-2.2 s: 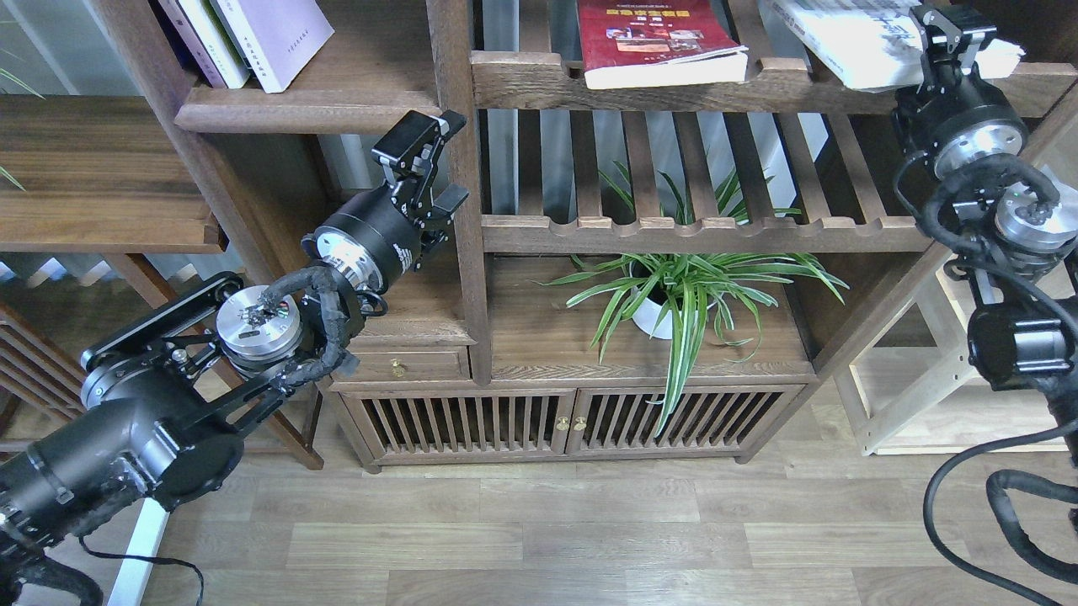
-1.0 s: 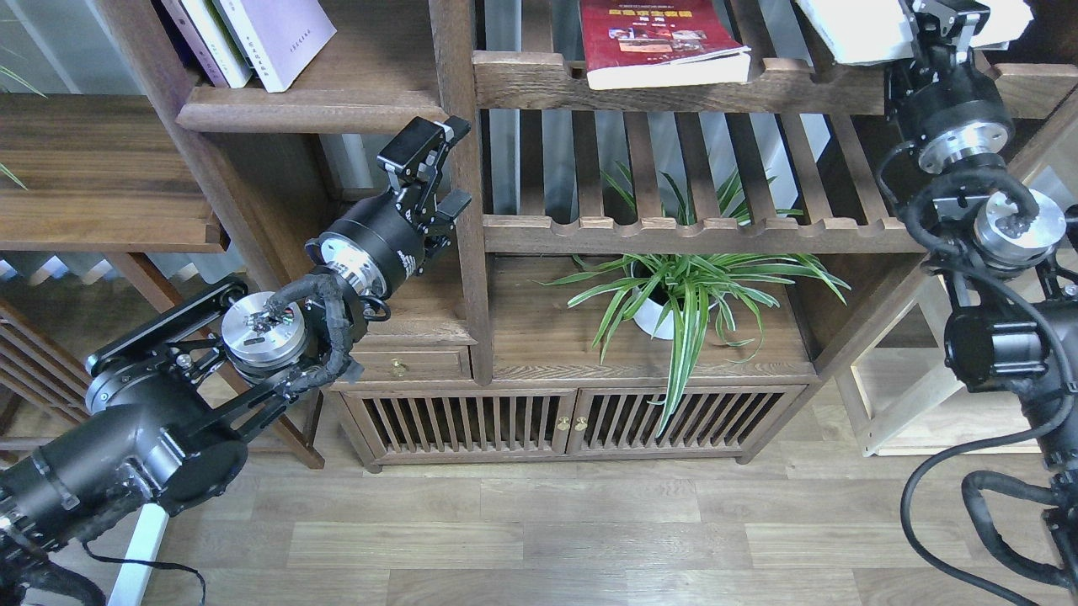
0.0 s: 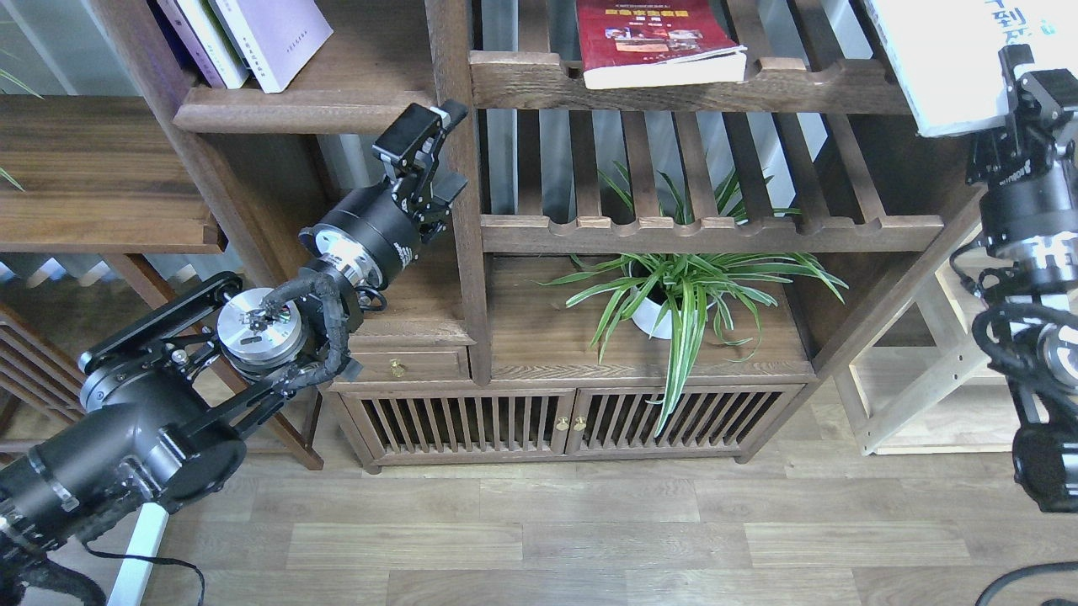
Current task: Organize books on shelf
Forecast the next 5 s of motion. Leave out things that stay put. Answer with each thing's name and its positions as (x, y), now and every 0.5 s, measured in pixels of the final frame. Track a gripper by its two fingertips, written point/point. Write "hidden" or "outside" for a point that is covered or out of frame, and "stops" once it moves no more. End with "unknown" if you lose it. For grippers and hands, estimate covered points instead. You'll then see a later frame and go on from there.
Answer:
white book with blue Chinese title: (977, 32) (989, 62) (1006, 112) (1036, 144) (1067, 174) (1062, 222) (1039, 267) (983, 296) (906, 259) (825, 268) (765, 275)
robot's left gripper: (436, 126)/(508, 166) (430, 108)/(504, 153) (445, 99)/(521, 155) (456, 89)/(534, 151) (485, 88)/(564, 153) (540, 91)/(620, 163) (584, 212)/(646, 284) (557, 237)/(613, 302) (547, 248)/(600, 311) (547, 248)/(600, 311) (545, 261)/(597, 322)
robot's right gripper: (990, 67)/(986, 67) (1009, 105)/(1004, 105) (1026, 152)/(1021, 153) (1041, 189)/(1036, 189) outside outside outside (1014, 335)/(1011, 335) (928, 273)/(925, 273) (836, 306)/(833, 306) (775, 314)/(773, 315)

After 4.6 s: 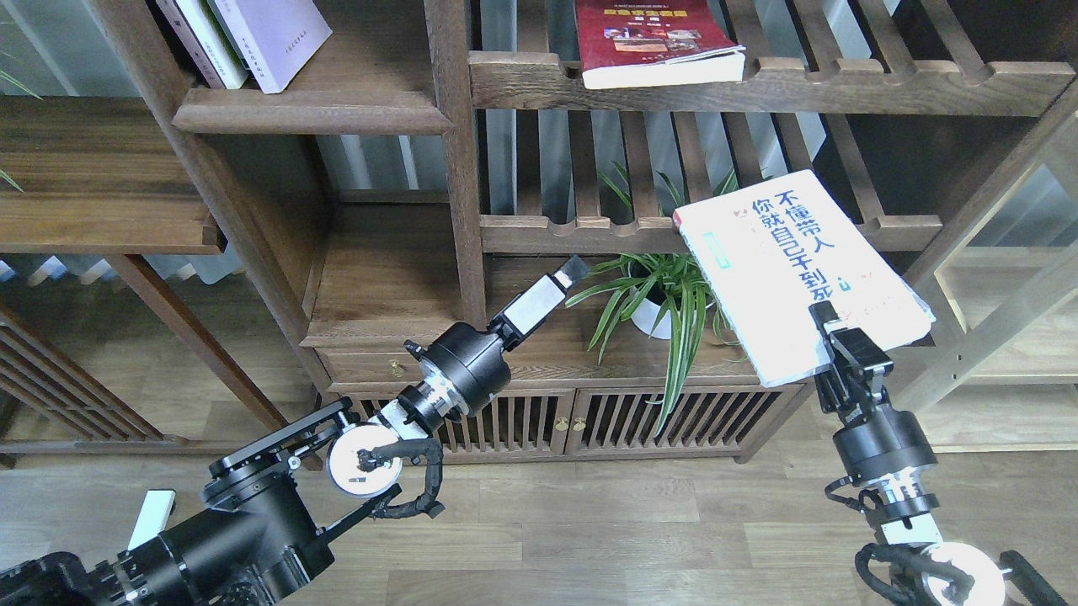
white book with blue Chinese title: (802, 276) (750, 275) (697, 274) (654, 276) (645, 282) (617, 273) (595, 270) (590, 269) (587, 267) stops
robot's left gripper: (549, 250)/(601, 314) (544, 263)/(595, 324) (544, 249)/(595, 311) (544, 247)/(596, 309) (535, 251)/(586, 312) (535, 248)/(586, 308) (528, 238)/(581, 297) (550, 244)/(575, 269) (557, 246)/(571, 259) (561, 249)/(562, 249) (558, 246)/(558, 246)
robot's right gripper: (817, 312)/(814, 313) (759, 303)/(756, 303) (714, 296)/(712, 297) (668, 314)/(666, 315) (666, 318)/(664, 319) (637, 311)/(635, 312) (612, 309)/(610, 311) (608, 314)/(606, 315) (606, 315)/(604, 316) (604, 318)/(597, 322) (618, 323)/(588, 338)

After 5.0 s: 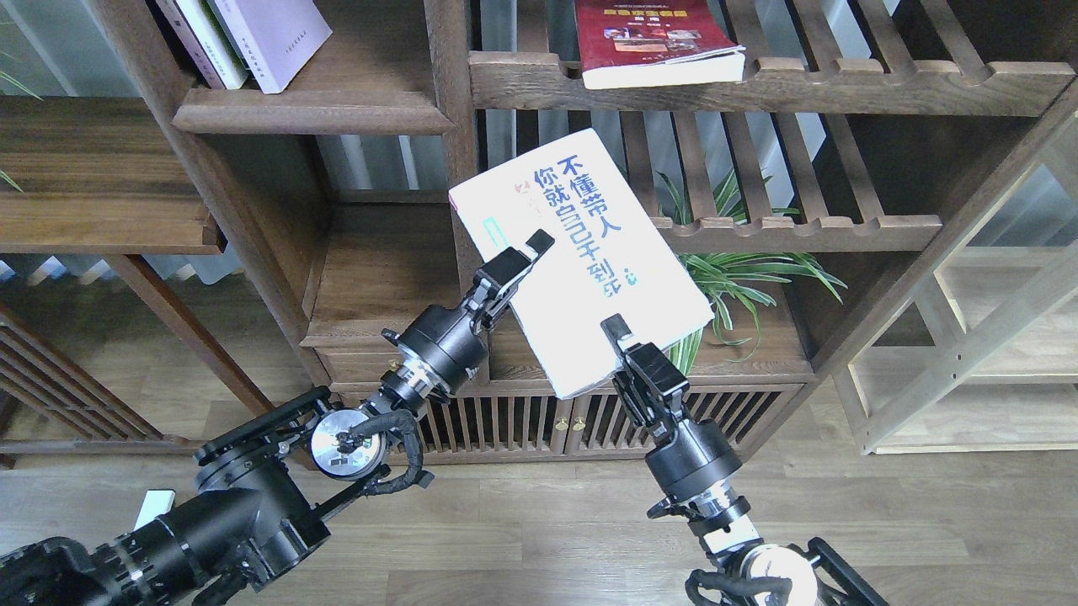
white book with blue Chinese title: (581, 263) (588, 282) (592, 286) (553, 289) (488, 280) (413, 256) (287, 171) (195, 87) (191, 42) (169, 32) (110, 44)
robot's left gripper: (558, 245)/(558, 246) (563, 260)/(563, 260) (572, 268)/(572, 268) (520, 270)/(520, 270) (474, 266)/(474, 266) (399, 243)/(399, 243) (276, 154)/(276, 154) (169, 41)/(169, 41) outside outside outside
robot's right gripper: (618, 323)/(588, 338) (635, 317)/(598, 336) (677, 304)/(635, 321) (690, 301)/(646, 317) (716, 295)/(669, 311) (733, 292)/(682, 307) (746, 265)/(695, 281) (742, 255)/(692, 272) (744, 245)/(693, 263) stops

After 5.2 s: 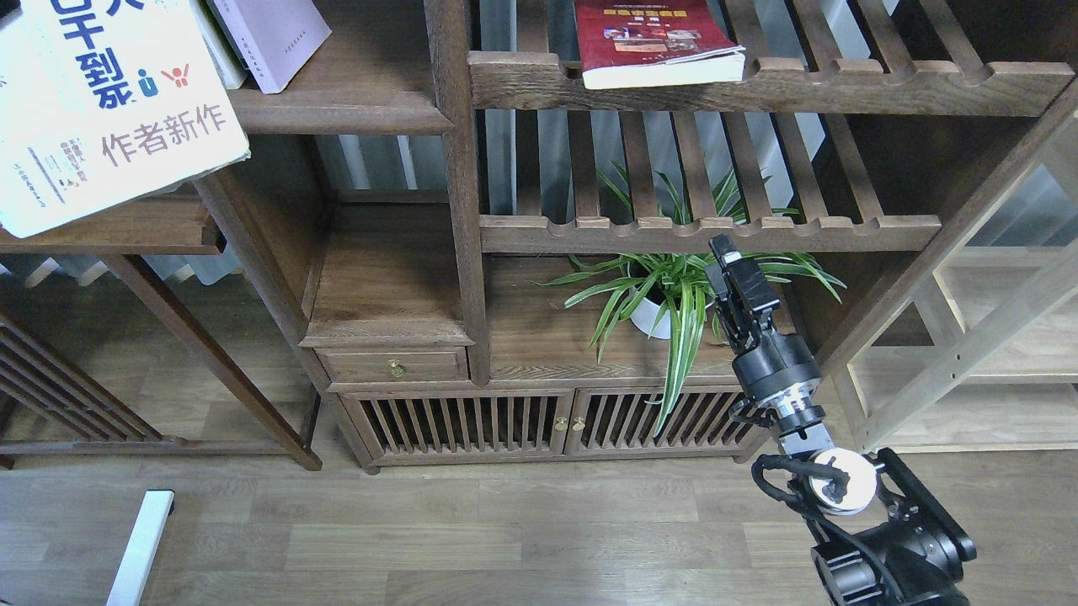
white book with blue Chinese title: (81, 52) (129, 45) (142, 25) (197, 11) (238, 7) (269, 3) (279, 3) (288, 3) (313, 5) stops
robot's right gripper: (739, 249)/(687, 268) (748, 247)/(696, 266) (749, 246)/(697, 266) (753, 244)/(701, 263) (754, 242)/(702, 261) (760, 238)/(707, 256) (771, 226)/(716, 242) (796, 217)/(739, 231) (805, 215)/(748, 229) (818, 212)/(761, 224) (820, 212)/(762, 224)

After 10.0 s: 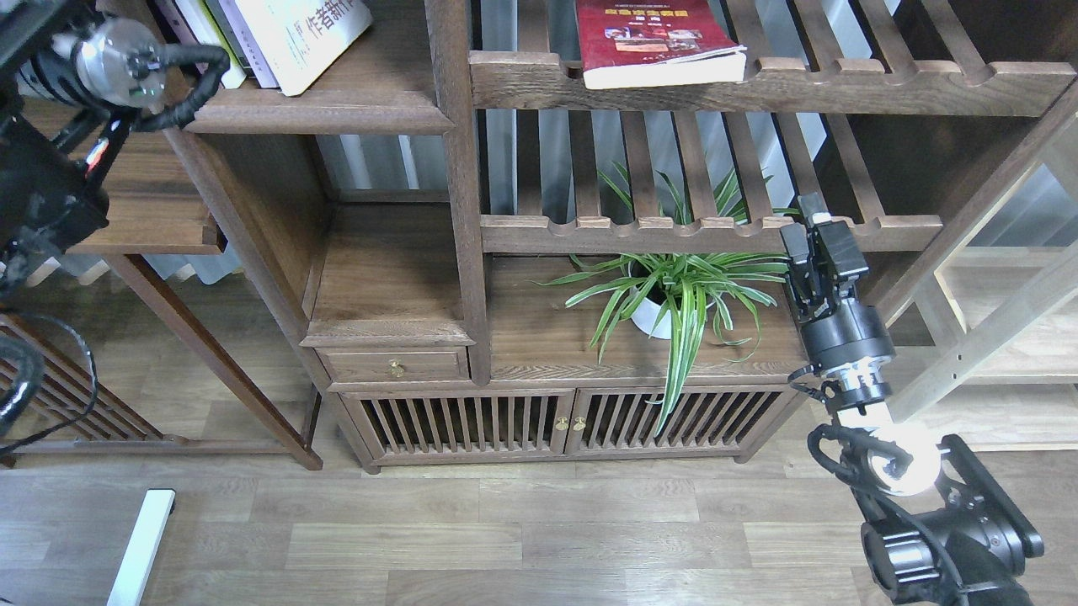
robot's left gripper: outside outside outside outside outside outside outside outside outside (286, 13)/(376, 55) (295, 90)/(378, 126)
robot's right gripper: (820, 212)/(763, 225) (873, 168)/(798, 182) (961, 137)/(878, 151) (944, 156)/(863, 169) (936, 149)/(855, 162) (928, 136)/(846, 151) (921, 102)/(837, 119) (847, 135)/(778, 156) (793, 135)/(728, 156) (740, 78)/(675, 101) (709, 87)/(647, 114)

